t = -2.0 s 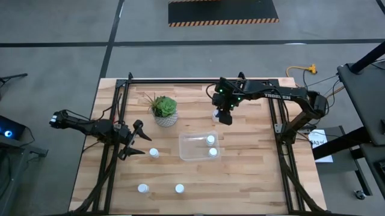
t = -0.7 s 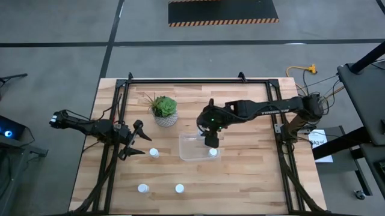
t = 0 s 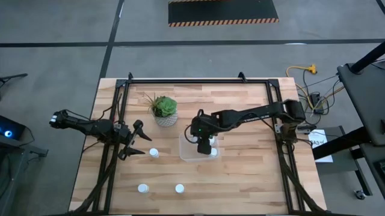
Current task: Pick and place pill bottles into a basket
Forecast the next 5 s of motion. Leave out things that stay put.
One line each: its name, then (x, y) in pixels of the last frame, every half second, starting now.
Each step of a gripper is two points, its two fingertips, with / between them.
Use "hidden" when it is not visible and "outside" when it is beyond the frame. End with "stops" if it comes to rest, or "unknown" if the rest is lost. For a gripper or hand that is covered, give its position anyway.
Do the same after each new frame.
robot's right gripper: (197, 141)/(197, 136) (197, 143)/(197, 137) (198, 142)/(198, 137) (200, 143)/(200, 136) (199, 143)/(200, 135) (198, 140)/(198, 131) (199, 137)/(198, 129) (201, 127)/(200, 118) (217, 110)/(218, 100) (244, 103)/(242, 93) (265, 104)/(263, 94)

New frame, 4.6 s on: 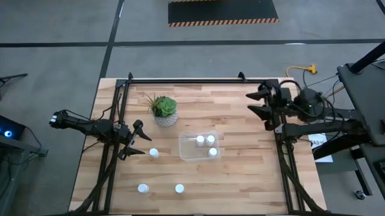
robot's left gripper: (151, 142)/(146, 153) (151, 142)/(146, 153) (151, 142)/(146, 153) (151, 142)/(146, 153) (151, 142)/(146, 153) (149, 147)/(142, 159) (147, 131)/(143, 145) (128, 105)/(125, 118) (124, 96)/(122, 109) (126, 84)/(123, 98) (141, 78)/(138, 95)
robot's right gripper: (248, 105)/(246, 95) (269, 104)/(267, 93) (279, 106)/(277, 96) (273, 105)/(272, 96) (264, 108)/(264, 100) (259, 111)/(259, 102) (253, 115)/(253, 106) (252, 115)/(252, 107) (247, 119)/(247, 111) (242, 123)/(243, 115) (242, 123)/(243, 116)

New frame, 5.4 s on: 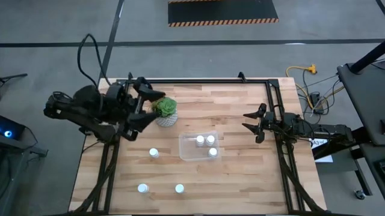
robot's left gripper: (167, 94)/(162, 111) (167, 123)/(161, 137) (141, 181)/(147, 186) (128, 185)/(142, 189) (132, 186)/(146, 188) (139, 184)/(152, 185) (129, 187)/(142, 191) (133, 193)/(145, 197) (134, 188)/(145, 192) stops

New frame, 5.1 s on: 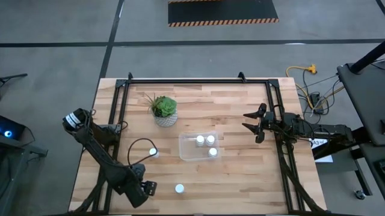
white pill bottle: hidden hidden hidden hidden hidden (173, 172) (178, 158) (184, 143) (184, 132) stops
robot's left gripper: (136, 188)/(147, 191) (136, 188)/(147, 191) (138, 189)/(145, 191) (139, 190)/(144, 191) (151, 185)/(157, 185) (171, 179)/(175, 179) (185, 166)/(187, 167) (181, 142)/(181, 148) (178, 131)/(180, 138) (178, 126)/(181, 131) (180, 127)/(184, 132)

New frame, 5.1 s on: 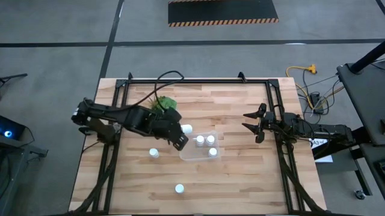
robot's left gripper: (179, 128)/(183, 132) (176, 132)/(181, 136) (182, 137)/(186, 142) (190, 141)/(194, 145) (192, 144)/(196, 148) (202, 145)/(206, 149) (197, 143)/(201, 147) (197, 145)/(201, 149) (196, 147)/(199, 151) stops

